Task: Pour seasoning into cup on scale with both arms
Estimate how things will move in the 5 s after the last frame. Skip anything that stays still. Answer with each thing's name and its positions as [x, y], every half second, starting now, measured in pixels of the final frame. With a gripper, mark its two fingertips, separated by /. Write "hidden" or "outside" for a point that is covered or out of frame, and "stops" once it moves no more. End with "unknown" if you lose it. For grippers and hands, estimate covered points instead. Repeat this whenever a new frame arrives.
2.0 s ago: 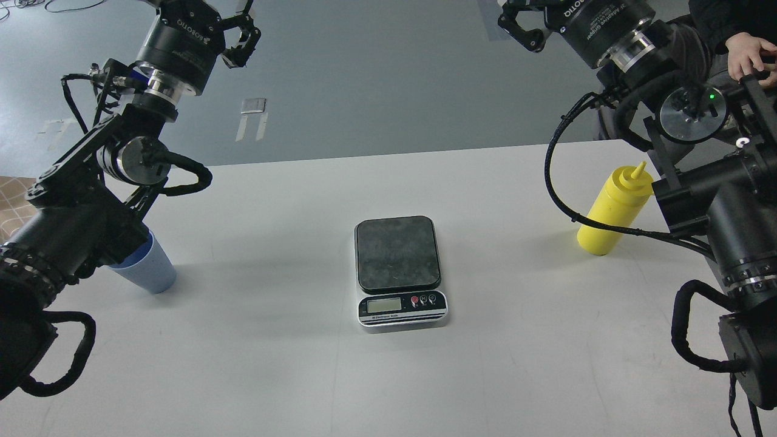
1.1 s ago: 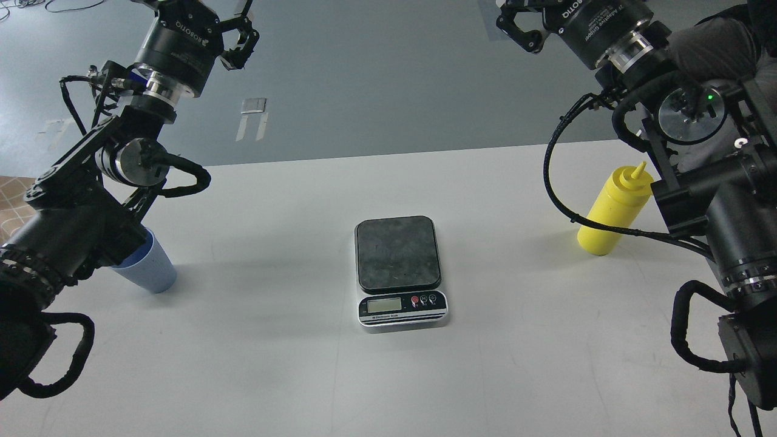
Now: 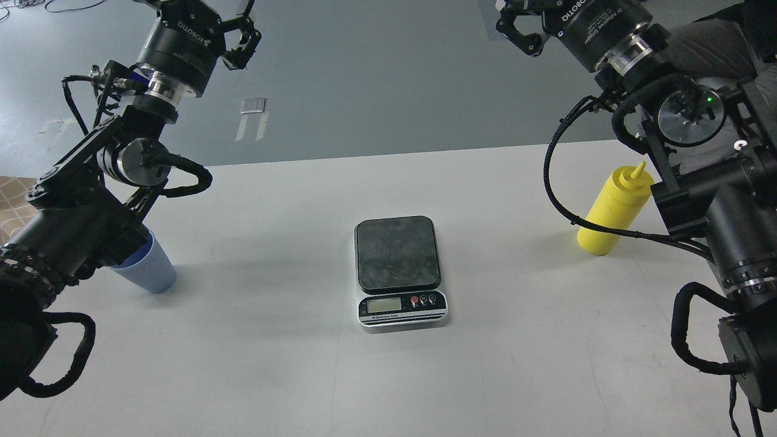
robot's left gripper: outside outside outside outside outside/[262, 6] [291, 20]/[283, 54] [219, 147]/[180, 127] [125, 199]/[80, 184] [119, 222]/[76, 213] [125, 235]/[89, 230] [110, 242]/[110, 242]

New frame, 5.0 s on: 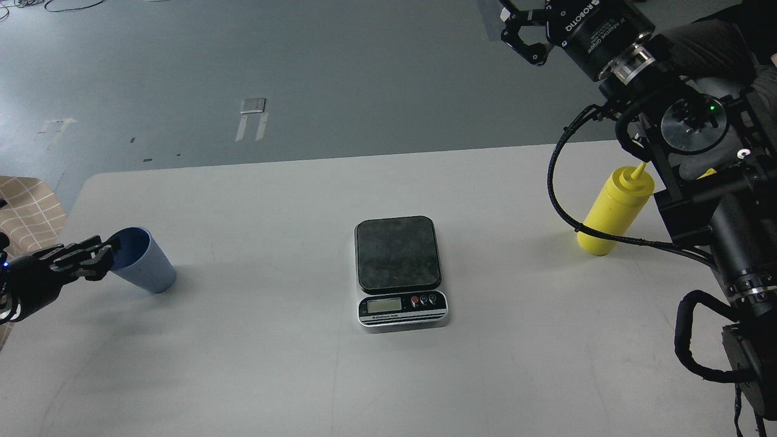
blue plastic cup: [140, 260] [155, 161] [327, 123] [404, 185] [392, 215] [388, 222] stops
robot's left gripper: [109, 243]/[109, 243] [111, 175]/[111, 175] [302, 102]/[302, 102] [394, 166]/[394, 166] [385, 194]/[385, 194] [382, 203]/[382, 203] [385, 209]/[378, 200] [396, 215]/[373, 189] [411, 181]/[380, 168] [349, 28]/[334, 63] outside/[213, 16]

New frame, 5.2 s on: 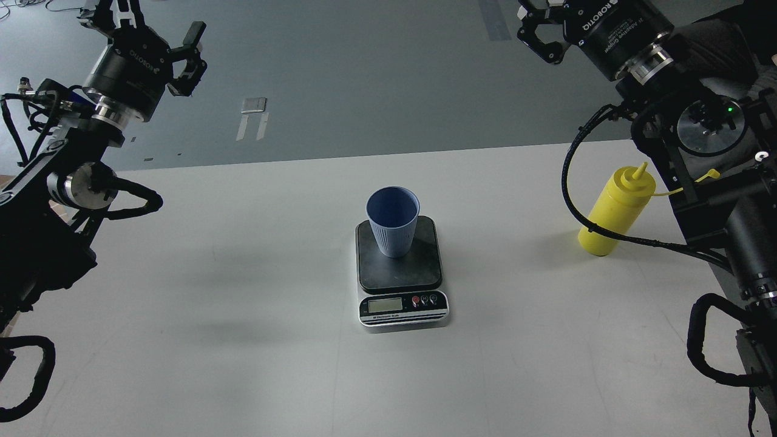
robot's left gripper: outside/[194, 21] outside/[179, 33] [130, 10]/[185, 54] stops
robot's right gripper: outside outside outside outside/[554, 22] [749, 40]/[660, 85] [740, 168]/[660, 195] [716, 225]/[647, 242] [693, 230]/[630, 240] [676, 225]/[617, 234] [666, 209]/[609, 217] [658, 206]/[603, 212]

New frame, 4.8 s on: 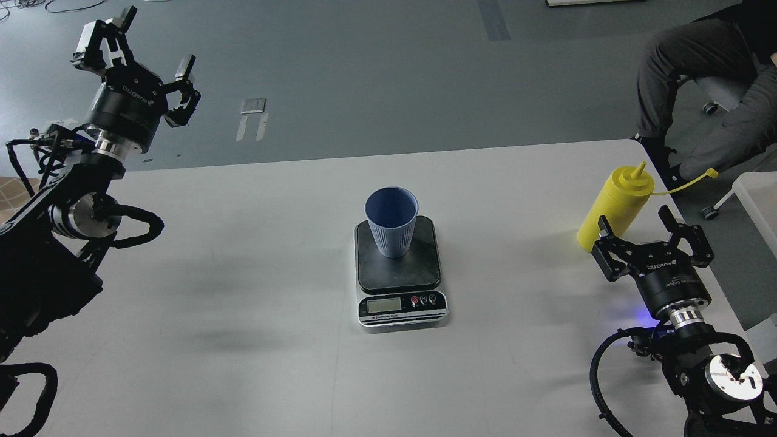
yellow squeeze bottle: [616, 210] [616, 210] [616, 210] [614, 207] [618, 161] [578, 76] [502, 74] [440, 74] [412, 82] [413, 106] [403, 120]
robot's right gripper: [662, 210]/[607, 217] [647, 203]/[594, 210] [639, 201]/[593, 208] [624, 201]/[601, 205] [629, 152]/[604, 162] [590, 56]/[572, 80] [492, 68]/[497, 89] [422, 66]/[438, 80] [387, 92]/[409, 95] [399, 112]/[422, 108] [396, 124]/[405, 122]

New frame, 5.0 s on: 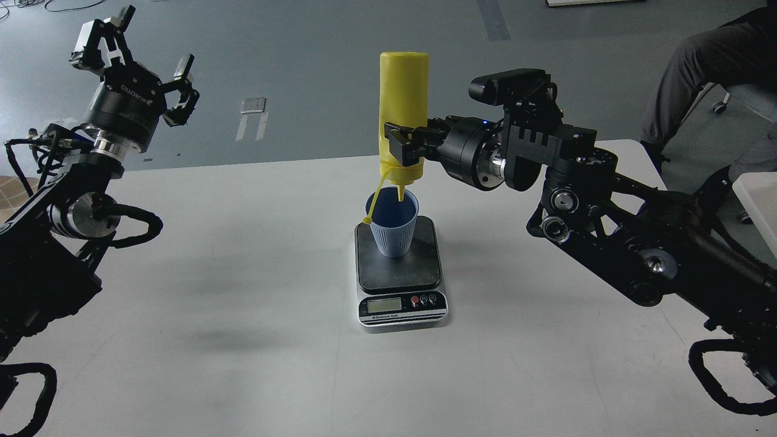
yellow squeeze bottle: [403, 120] [404, 118] [407, 106] [418, 71] [509, 26] [581, 79] [597, 160] [597, 176] [593, 191] [595, 207] [593, 213]
robot's right gripper: [396, 125]/[404, 123] [400, 124]/[400, 124] [402, 114]/[402, 114] [407, 74]/[407, 74] [504, 20]/[504, 20] [577, 84]/[577, 84] [593, 157]/[593, 157] [598, 170]/[598, 170] [591, 187]/[591, 187] [597, 203]/[592, 204] [608, 204]/[576, 213]

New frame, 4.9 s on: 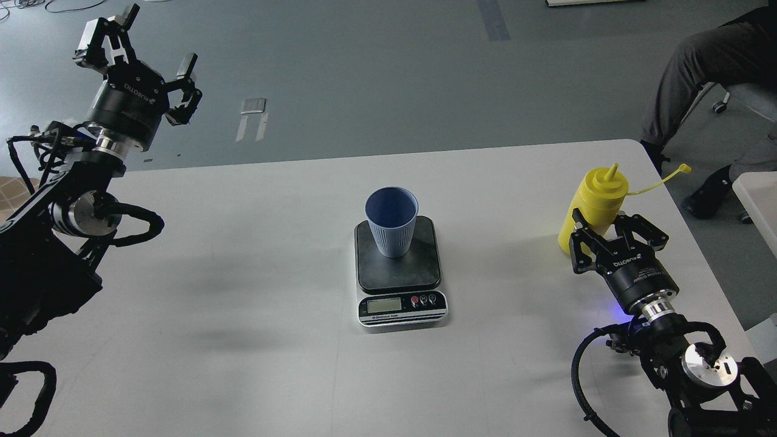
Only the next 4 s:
robot's left gripper: [134, 9]/[189, 53] [135, 8]/[190, 53] [132, 8]/[187, 53] [133, 9]/[188, 53] [136, 9]/[190, 54] [140, 11]/[194, 55] [138, 6]/[193, 51] outside/[190, 19] outside/[209, 17]
robot's right gripper: [606, 203]/[578, 211] [624, 205]/[572, 219] [631, 210]/[577, 224] [640, 235]/[583, 250] [608, 221]/[551, 252] [656, 79]/[593, 136] outside/[587, 17] outside/[504, 27] outside/[494, 49]

